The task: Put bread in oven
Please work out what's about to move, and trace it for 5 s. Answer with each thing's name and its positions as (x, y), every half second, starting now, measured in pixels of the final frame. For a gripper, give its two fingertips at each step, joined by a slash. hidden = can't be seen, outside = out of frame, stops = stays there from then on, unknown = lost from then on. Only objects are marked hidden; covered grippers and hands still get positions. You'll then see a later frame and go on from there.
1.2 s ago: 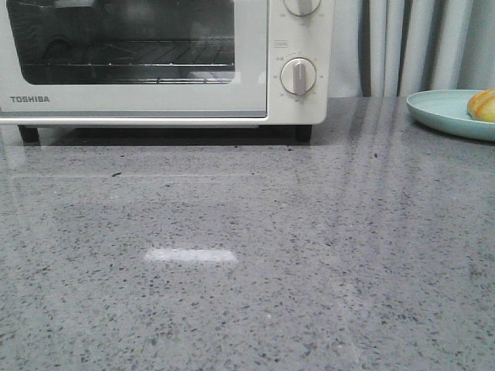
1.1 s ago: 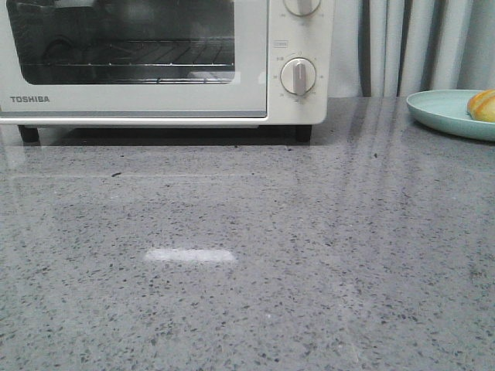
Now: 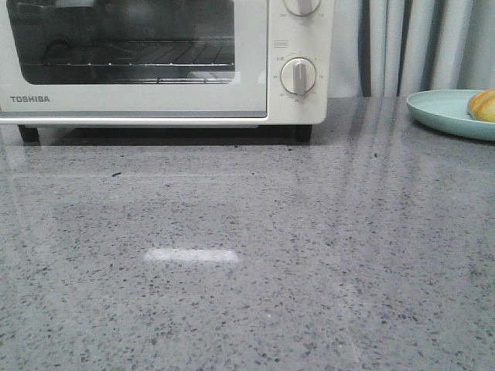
toaster oven door: (131, 48) (131, 48) (131, 48) (131, 48) (131, 48) (131, 48) (126, 112) (124, 148) stops
left gripper: outside outside outside outside outside outside (53, 103)/(63, 80) (28, 87)/(39, 64) outside outside outside

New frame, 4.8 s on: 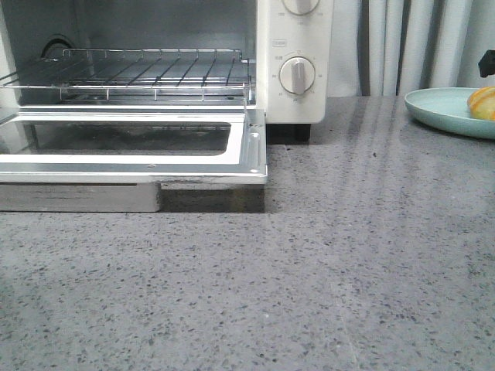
golden croissant: (493, 104) hidden (91, 0) (96, 27) (100, 51) stops
right gripper: (483, 77)/(493, 74) outside outside outside (113, 46)/(138, 32) outside outside outside outside outside outside

